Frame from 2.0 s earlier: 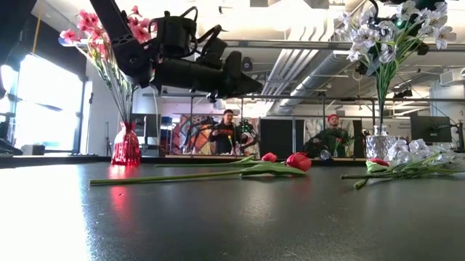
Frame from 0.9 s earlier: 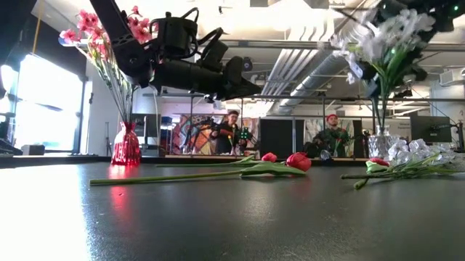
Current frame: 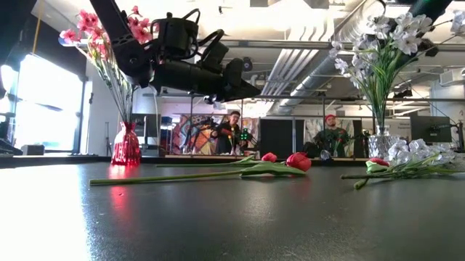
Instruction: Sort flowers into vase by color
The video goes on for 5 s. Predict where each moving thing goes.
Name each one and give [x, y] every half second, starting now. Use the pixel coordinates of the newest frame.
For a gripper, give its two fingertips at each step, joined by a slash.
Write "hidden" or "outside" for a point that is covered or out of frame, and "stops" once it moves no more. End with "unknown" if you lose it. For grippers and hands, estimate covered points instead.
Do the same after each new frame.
white flower bunch: [385, 62] [384, 63] [387, 63] [387, 63] [383, 65] [376, 67] [366, 70] [346, 78] [342, 87] [341, 88] [346, 86]
right gripper: [379, 78]/[383, 80] [389, 80]/[391, 82] [391, 78]/[394, 79] [408, 66]/[411, 68] [415, 93]/[419, 94] [400, 89]/[404, 91] [379, 79]/[382, 81] [356, 83]/[359, 85] [354, 84]/[356, 87] [346, 90]/[349, 92] [343, 85]/[347, 88]

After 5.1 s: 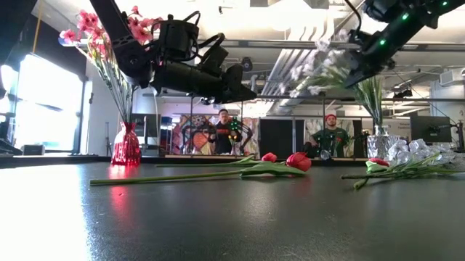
white flower bunch: [347, 86] [355, 87] [363, 88] [370, 88] [373, 88] stops
left gripper: [257, 96]/[256, 94] [256, 101]/[255, 99] [255, 106]/[254, 104] [255, 108]/[254, 106] [261, 102]/[260, 100] [286, 86]/[285, 84] [326, 88]/[325, 85] [361, 123]/[361, 118] [396, 157]/[398, 151] [407, 178]/[404, 174] [388, 177]/[386, 173]
right gripper: [342, 84]/[347, 88] [350, 84]/[359, 86] [358, 83]/[372, 85] [361, 66]/[374, 70] [358, 29]/[363, 40] [357, 13]/[357, 30] [360, 23]/[358, 40] [361, 31]/[361, 46] [362, 39]/[363, 51] [359, 43]/[360, 57] [353, 38]/[354, 52]

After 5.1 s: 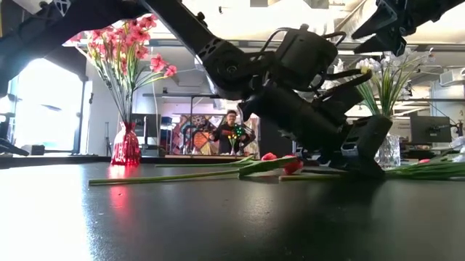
white flower bunch: [411, 166] [392, 138] [358, 83] [323, 28] [312, 13] [318, 25] [330, 32] [350, 34] [376, 31] [380, 39] [377, 38]
red tulip: [363, 170] [346, 167] [343, 167] stops
left gripper: [384, 177]/[383, 173] [338, 141]/[336, 138] [318, 95]/[316, 92] [297, 49]/[296, 47] [296, 36]/[294, 34] [307, 45]/[305, 43] [307, 84]/[303, 82] [302, 123]/[297, 120] [299, 129]/[295, 125] stops
right gripper: [352, 37]/[353, 51] [355, 18]/[353, 36] [353, 14]/[351, 32] [352, 10]/[348, 28] [340, 8]/[337, 27] [322, 7]/[320, 27] [320, 40]/[319, 50] [336, 65]/[338, 68] [366, 53]/[368, 55] stops

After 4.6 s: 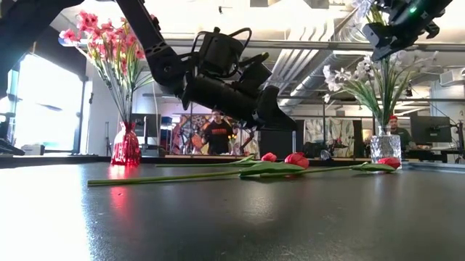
white flower bunch: [379, 40] [376, 38] [376, 51] [375, 65] [371, 77] stops
red tulip: [214, 172] [214, 172] [214, 172] [214, 172] [214, 172] [212, 171] [209, 170] [207, 171] [204, 172] [208, 171] [215, 171]
left gripper: [298, 128]/[295, 125] [298, 128]/[295, 125] [300, 128]/[297, 125] [301, 129]/[298, 126] [301, 135]/[299, 132] [285, 152]/[289, 148] [270, 169]/[280, 164] [252, 164]/[261, 160] [234, 160]/[243, 156] [229, 163]/[237, 160] [234, 172]/[239, 170]
right gripper: [371, 59]/[373, 61] [368, 55]/[370, 57] [372, 68]/[374, 70] [373, 82]/[376, 84] [366, 90]/[369, 93] [366, 63]/[371, 72] [366, 36]/[373, 51] [363, 26]/[368, 37] [360, 17]/[363, 22] [356, 13]/[357, 21] [352, 12]/[350, 28]

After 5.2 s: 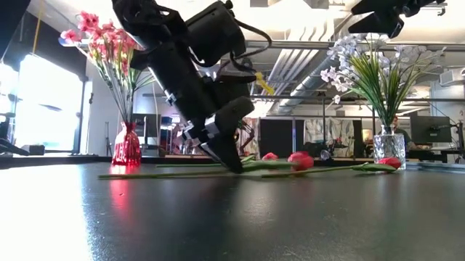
red tulip: [221, 170] [254, 120] [262, 109] [272, 80] [253, 96] [245, 95] [242, 86] [240, 81] [237, 85] [234, 90] [212, 113]
left gripper: [239, 173]/[243, 171] [269, 120]/[272, 116] [276, 107]/[279, 104] [280, 81]/[283, 78] [259, 97]/[261, 95] [251, 96]/[254, 93] [249, 87]/[251, 83] [247, 81]/[249, 78] [245, 86]/[247, 83] [242, 91]/[244, 88] [223, 112]/[225, 109]
right gripper: [351, 11]/[348, 30] [342, 8]/[338, 28] [332, 28]/[334, 42] [332, 71]/[341, 81] [310, 95]/[325, 104] [294, 97]/[310, 109] [281, 95]/[298, 110] [274, 94]/[290, 111] [275, 96]/[291, 111] [277, 102]/[293, 118] [280, 120]/[301, 133]

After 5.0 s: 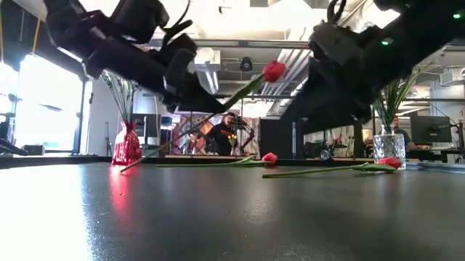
red tulip: [212, 113] [199, 86] [189, 75] [187, 75] [187, 81] [183, 100] [182, 91] [180, 81] [183, 80] [185, 77] [192, 77]
left gripper: [223, 112]/[225, 109] [208, 81]/[209, 78] [200, 63]/[201, 59] [201, 62]/[201, 59] [198, 81]/[194, 64] [212, 61]/[216, 39] [218, 79]/[218, 59] [224, 96]/[219, 80] [211, 88]/[208, 71] [215, 77]/[216, 71] [218, 80]/[219, 75]
right gripper: [280, 120]/[301, 133] [229, 70]/[240, 92] [208, 27]/[216, 55] [195, 44]/[198, 52] [199, 57]/[201, 60] [209, 74]/[211, 78] [207, 61]/[210, 65] [206, 48]/[209, 52] [209, 41]/[211, 46] [208, 36]/[210, 41] [211, 45]/[214, 49]

